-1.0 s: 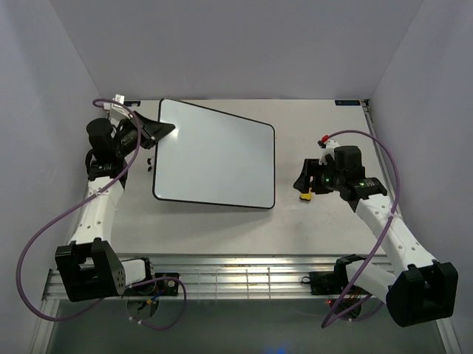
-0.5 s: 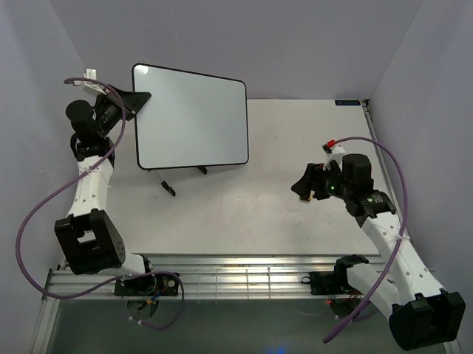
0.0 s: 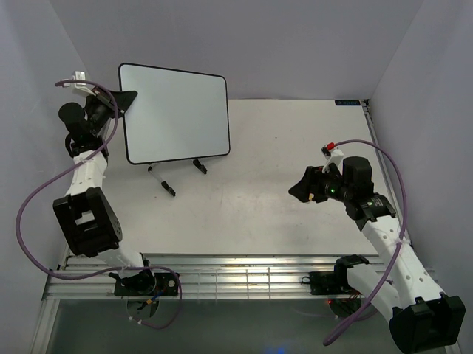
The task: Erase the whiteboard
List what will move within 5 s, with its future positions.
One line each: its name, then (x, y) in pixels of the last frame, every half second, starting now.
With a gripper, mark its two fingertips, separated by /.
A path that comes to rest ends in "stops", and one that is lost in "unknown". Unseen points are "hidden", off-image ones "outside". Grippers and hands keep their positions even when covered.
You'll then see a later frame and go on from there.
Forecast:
black-framed whiteboard: (176, 114) (168, 114) (168, 118) (167, 123) (167, 128) (170, 132) (169, 135) (164, 139) (160, 142) stops
robot's left gripper: (134, 91)/(135, 91) (126, 92)/(126, 92) (125, 103)/(125, 103) (123, 112)/(124, 112) (122, 123)/(123, 123) (124, 137)/(126, 138) (123, 147)/(125, 147) (121, 155)/(123, 156) (114, 160)/(116, 161) (113, 161)/(116, 162) (107, 159)/(120, 165)
robot's right gripper: (290, 190)/(303, 187) (288, 191)/(302, 188) (286, 193)/(300, 190) (284, 195)/(297, 191) (282, 198)/(295, 192) (278, 203)/(291, 194) (275, 203)/(287, 193) (273, 207)/(285, 195) (271, 209)/(283, 196) stops

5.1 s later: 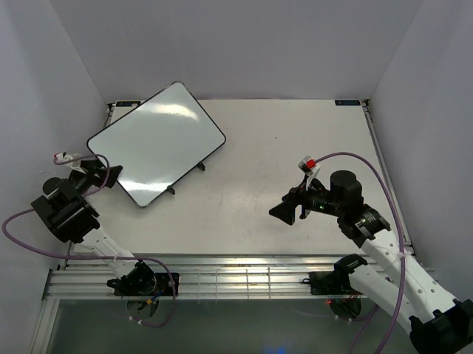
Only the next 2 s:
robot's left gripper: (105, 159)/(120, 165) (87, 151)/(108, 154) (64, 111)/(87, 103) (140, 142)/(160, 137) (136, 173)/(159, 165)
robot's right gripper: (269, 211)/(281, 198) (269, 210)/(281, 198) (279, 194)/(297, 186) (304, 179)/(329, 177) (336, 185)/(365, 186)

